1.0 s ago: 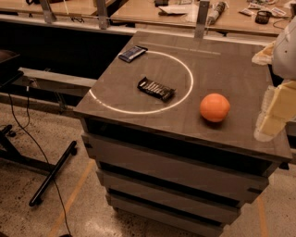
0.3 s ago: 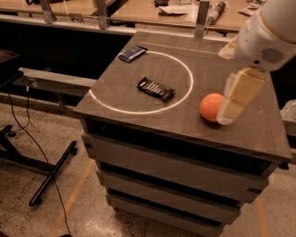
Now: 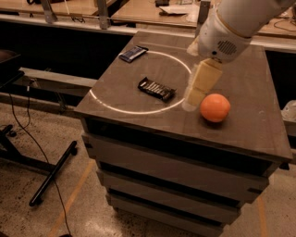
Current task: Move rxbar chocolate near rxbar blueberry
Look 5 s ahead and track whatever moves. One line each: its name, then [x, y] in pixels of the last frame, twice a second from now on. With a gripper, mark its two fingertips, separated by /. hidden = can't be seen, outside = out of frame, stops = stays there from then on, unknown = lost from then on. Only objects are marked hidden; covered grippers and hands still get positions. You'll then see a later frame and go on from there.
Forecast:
black chocolate rxbar: [156, 89] [156, 89] [156, 89] [156, 89] [155, 90] [155, 90] [156, 89] [164, 74] [169, 59] [163, 55] [158, 50]
robot gripper: [188, 108]/[188, 51] [157, 107]/[169, 57] [146, 109]/[165, 64] [148, 109]/[166, 73] [153, 103]/[163, 82] [157, 98]/[162, 88] [158, 98]/[163, 87] [165, 83]/[170, 72] [171, 69]/[176, 58] [164, 65]/[169, 55] [158, 62]/[163, 51]

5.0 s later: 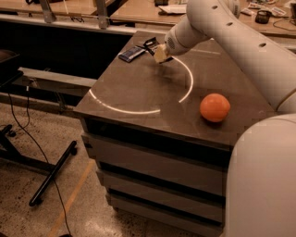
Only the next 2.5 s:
black chocolate rxbar: [158, 50] [152, 52] [147, 59] [144, 66] stops
robot gripper: [158, 62]/[163, 51] [152, 64]/[157, 53] [145, 64]/[158, 50] [144, 65]/[166, 48] [155, 68]/[181, 48] [167, 71]/[195, 49]

